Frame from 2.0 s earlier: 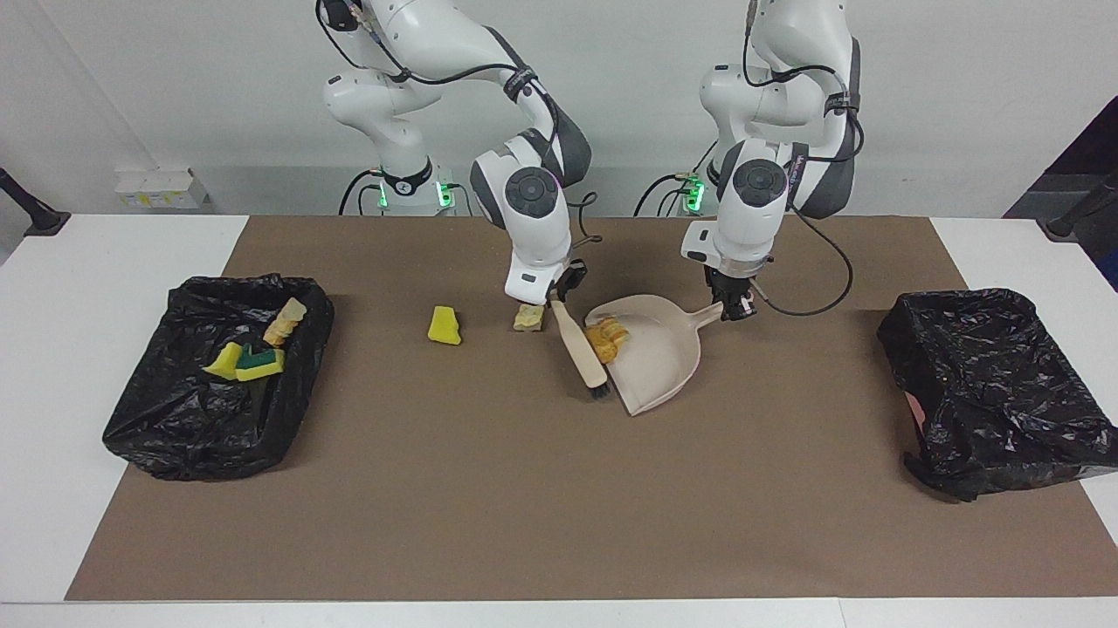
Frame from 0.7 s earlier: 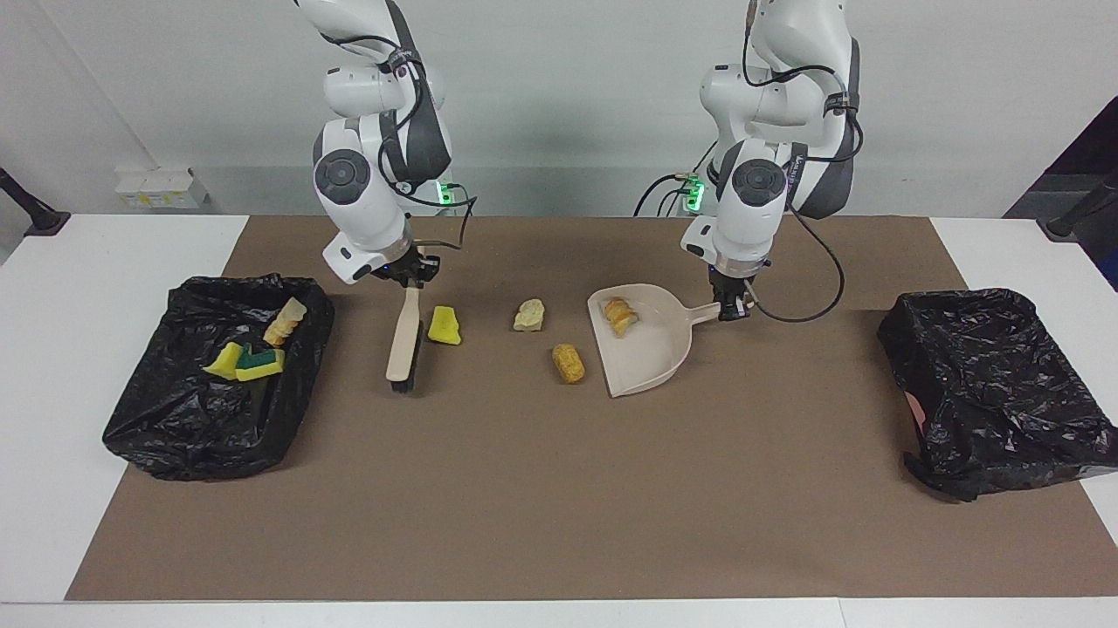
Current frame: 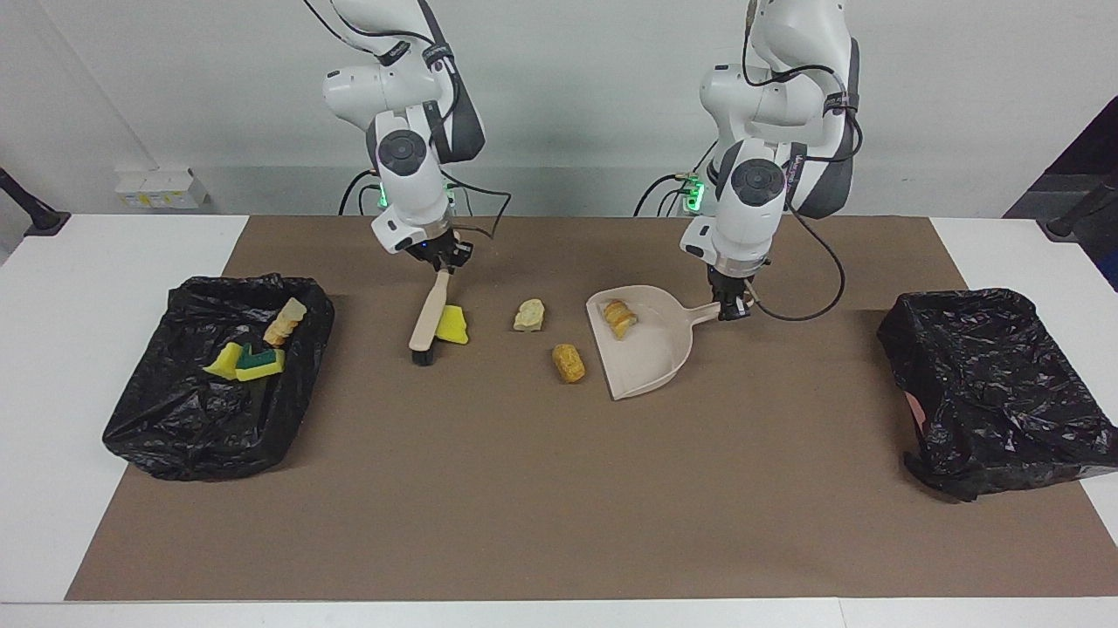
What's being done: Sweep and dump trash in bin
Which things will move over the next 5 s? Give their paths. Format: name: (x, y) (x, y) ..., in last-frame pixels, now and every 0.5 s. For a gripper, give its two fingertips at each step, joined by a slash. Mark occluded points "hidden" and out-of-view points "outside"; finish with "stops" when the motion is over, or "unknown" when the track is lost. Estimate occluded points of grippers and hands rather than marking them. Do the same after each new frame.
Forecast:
beige hand brush: (430, 318) (480, 314) (541, 327) (618, 312) (602, 306) (565, 349) (584, 356) (602, 339) (591, 321) (585, 299) (593, 276)
beige dustpan: (645, 337) (645, 337) (645, 338) (645, 340) (650, 345) (654, 353) (655, 356) (657, 358) (661, 362) (687, 363) (772, 359)
yellow sponge piece: (451, 324) (499, 324) (558, 343) (638, 340) (631, 345) (622, 354) (623, 353) (626, 351) (624, 355) (645, 358) (728, 361)
pale bread chunk: (529, 316) (531, 316) (576, 317) (655, 325) (658, 331) (661, 338) (662, 340) (663, 342) (664, 345) (688, 346) (768, 341)
small croissant: (618, 316) (618, 317) (618, 319) (639, 309) (639, 315) (639, 322) (640, 324) (642, 326) (644, 329) (666, 330) (740, 328)
golden oval bread roll: (568, 363) (568, 363) (587, 371) (608, 389) (613, 392) (614, 397) (627, 393) (641, 389) (652, 389) (686, 389) (782, 388)
robot's left gripper: (717, 306)/(723, 319) (717, 306)/(723, 318) (717, 306)/(723, 318) (717, 306)/(723, 318) (716, 304)/(724, 316) (715, 305)/(725, 315) (715, 304)/(725, 315) (715, 304)/(725, 315) (713, 307)/(723, 318) (731, 309)/(743, 319) (805, 282)/(821, 291)
robot's right gripper: (443, 269)/(454, 271) (496, 267)/(507, 270) (559, 282)/(570, 286) (615, 265)/(627, 265) (595, 256)/(608, 254) (531, 297)/(544, 295) (547, 323)/(559, 319) (578, 301)/(588, 296) (551, 287)/(563, 281) (551, 256)/(563, 252) (579, 229)/(592, 228)

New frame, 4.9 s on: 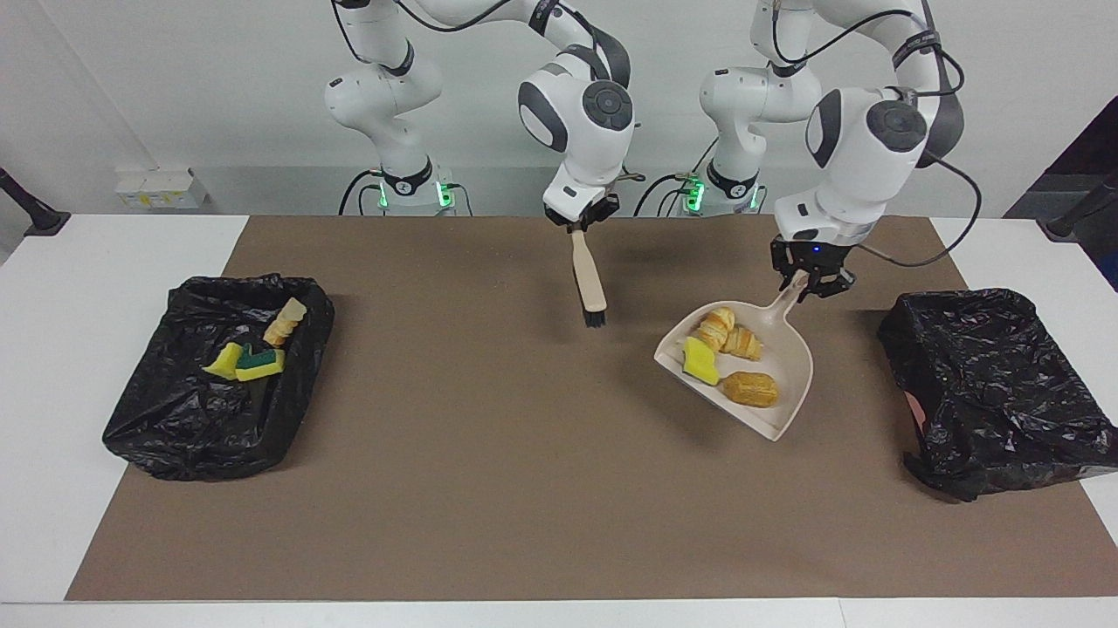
beige hand brush: (589, 277) (605, 272) stops
beige dustpan: (742, 359) (856, 357) (995, 347) (1055, 340) (1058, 338) (1061, 337) (1080, 350) (1080, 355) (1034, 359) (949, 386) (823, 430)
yellow sponge piece: (699, 359) (811, 366) (950, 364) (1020, 356) (992, 354) (966, 353) (967, 356) (964, 354) (964, 354) hidden (964, 354)
pale bread chunk: (741, 342) (844, 338) (970, 331) (1046, 323) (1035, 326) (1023, 331) (1012, 355) (992, 366) (992, 366) hidden (992, 366)
small croissant: (715, 328) (813, 328) (940, 324) (1011, 318) (996, 321) (982, 325) (978, 332) (952, 318) stops
golden oval bread roll: (749, 389) (875, 386) (1020, 375) (1088, 366) (1047, 377) (1008, 388) (1009, 393) (1015, 396) (1015, 396) hidden (1015, 396)
robot's left gripper: (785, 290)/(800, 299) (869, 274)/(887, 281) (971, 263)/(991, 267) (1066, 256)/(1087, 262) (1113, 242)/outside outside outside outside outside (984, 278)/(1008, 284) (793, 329)/(814, 331)
robot's right gripper: (569, 230)/(582, 229) (594, 234)/(605, 233) (598, 236)/(609, 236) (587, 225)/(626, 225) (536, 208)/(585, 204) (407, 219)/(465, 210) (297, 226)/(360, 223) (256, 223)/(320, 221) stops

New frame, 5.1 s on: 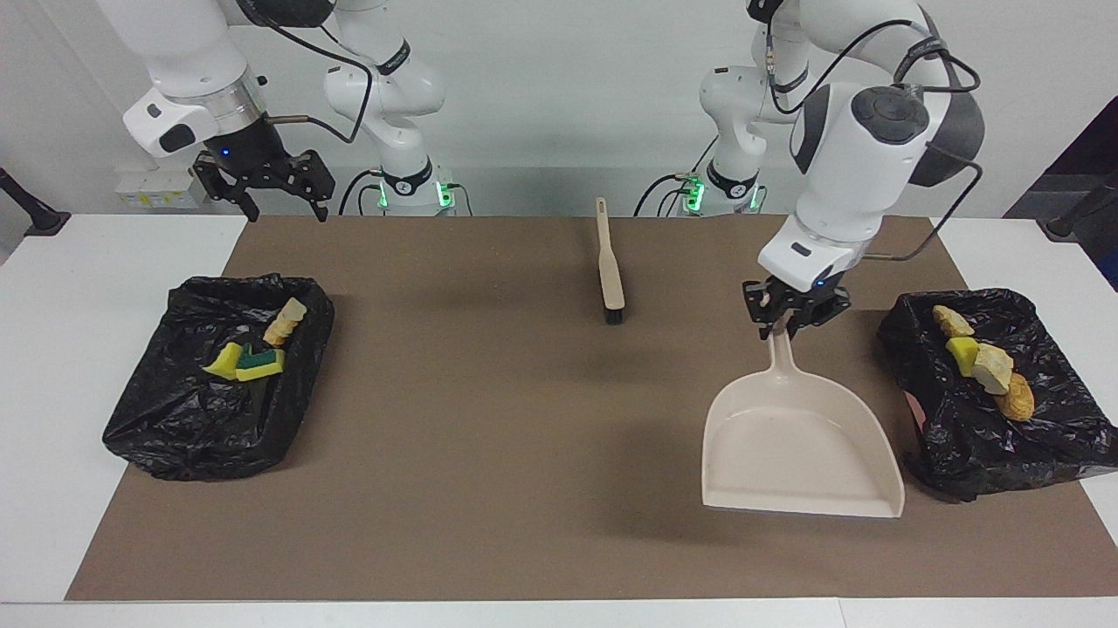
beige dustpan: (798, 438) (703, 460) (635, 468) (625, 473) stops
robot's left gripper: (764, 335)/(784, 336) (636, 373)/(653, 374) (616, 376)/(633, 376) (610, 388)/(628, 389) (631, 390)/(681, 390) (731, 365)/(783, 361) (821, 315)/(877, 311) (852, 247)/(911, 245) (857, 228)/(916, 226) (868, 212)/(928, 209) (868, 208)/(929, 206)

